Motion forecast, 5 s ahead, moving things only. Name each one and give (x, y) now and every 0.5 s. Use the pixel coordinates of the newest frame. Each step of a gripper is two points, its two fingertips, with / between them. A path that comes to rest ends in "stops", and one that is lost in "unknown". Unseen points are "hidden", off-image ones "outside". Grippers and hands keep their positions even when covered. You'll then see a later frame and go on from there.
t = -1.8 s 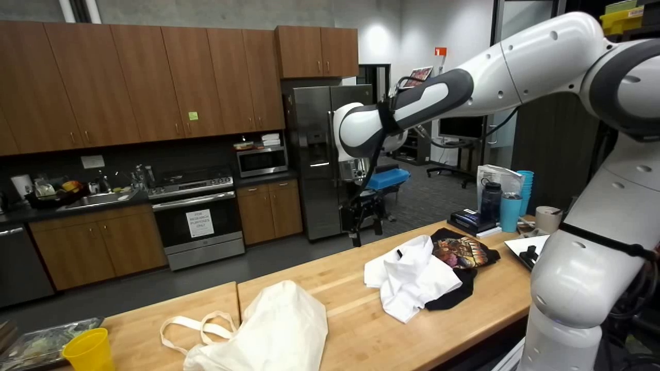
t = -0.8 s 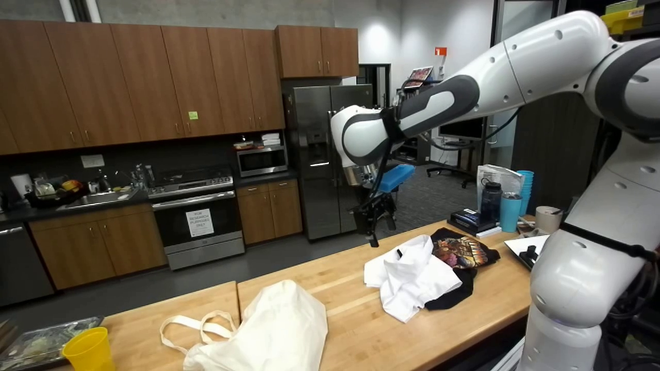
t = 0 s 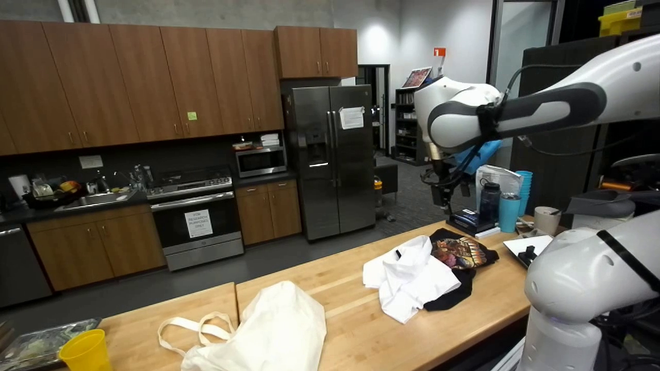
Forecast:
gripper: (464, 198)/(448, 215) (461, 199)/(446, 217) (448, 186)/(432, 203) (447, 182)/(428, 189) (458, 221)/(438, 226) (455, 240)/(436, 252) (444, 240)/(425, 253) (438, 237)/(419, 251) (433, 246)/(411, 253) (437, 254)/(414, 256) (447, 265)/(425, 266)

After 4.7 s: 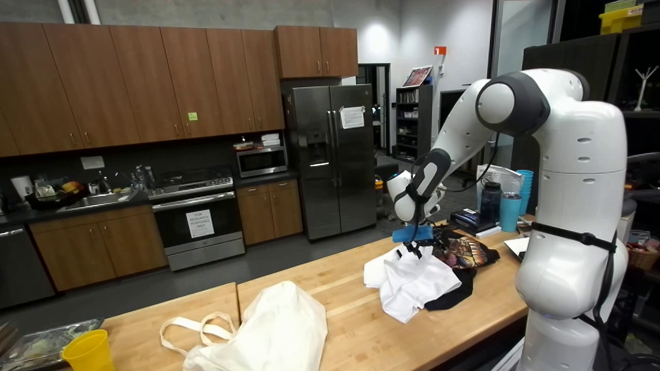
white cloth: (410, 278) (410, 280) (410, 281) (406, 285) (391, 291) (364, 300) (355, 303) stops
gripper: (446, 259)/(423, 260) (441, 269)/(423, 269) (429, 268)/(423, 268) (406, 252)/(406, 252) (360, 245)/(360, 245) (308, 254)/(307, 254) (283, 274)/(282, 275) (287, 271)/(277, 273) (285, 226)/(263, 223) (318, 206)/(296, 195) (371, 242)/(347, 232)

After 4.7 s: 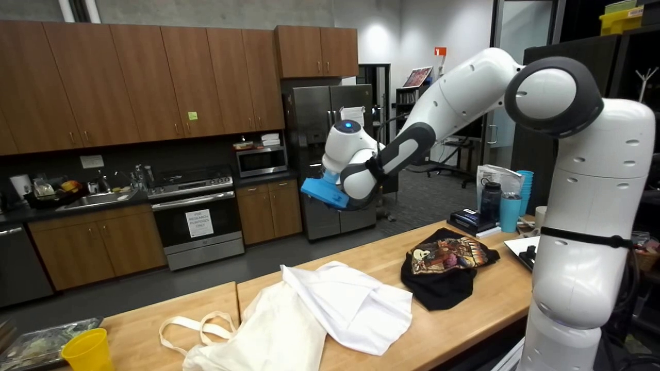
gripper: (335, 213)/(313, 203) (387, 255)/(362, 246) (405, 270)/(379, 261) (420, 275)/(392, 273) (419, 270)/(395, 277) (411, 277)/(387, 283) (392, 270)/(368, 270) (387, 279)/(362, 275) (383, 285)/(359, 280) (382, 287)/(359, 282) (373, 291)/(360, 289)

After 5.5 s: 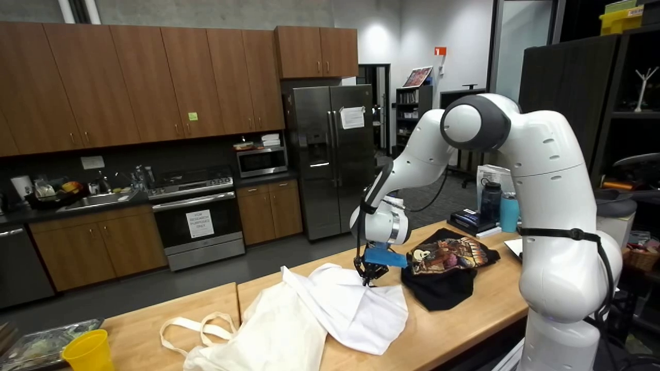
white cloth: (353, 306) (350, 305) (342, 307) (325, 311) (309, 315) (302, 316) stops
gripper: (365, 287)/(364, 287) (362, 272)/(361, 272) (331, 259)/(331, 260) (281, 267)/(281, 267) (254, 297)/(252, 298) (260, 293)/(248, 298) (278, 260)/(254, 273) (311, 278)/(288, 295) (320, 278)/(299, 296) (347, 266)/(330, 283) (354, 251)/(333, 260)

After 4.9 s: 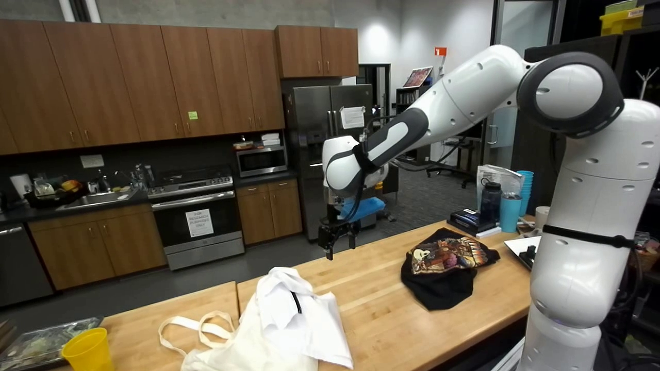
gripper: (351, 249)/(331, 260) (373, 262)/(349, 269) (370, 261)/(347, 269) (391, 228)/(368, 228) (450, 219)/(424, 212) (453, 232)/(427, 222) (447, 234)/(422, 225) (456, 233)/(431, 227) (454, 234)/(430, 228) (447, 224)/(424, 218) (443, 230)/(421, 229)

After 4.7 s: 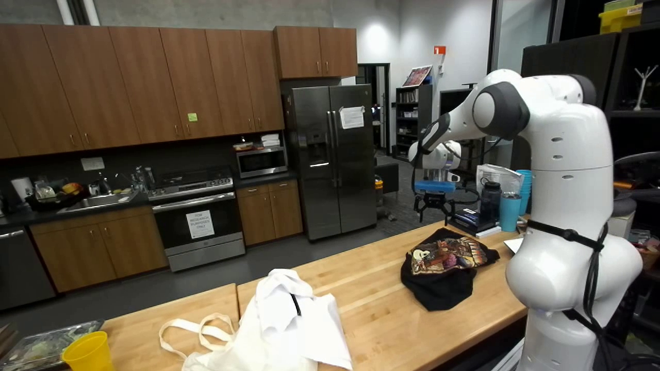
gripper: (445, 226)/(422, 223) (440, 237)/(418, 237) (424, 247)/(402, 247) (423, 252)/(401, 253) (424, 259)/(405, 260) (406, 259)/(400, 259) (370, 246)/(369, 246) (364, 243)/(358, 243) (381, 244)/(366, 244) (426, 240)/(404, 240) (441, 240)/(418, 240)

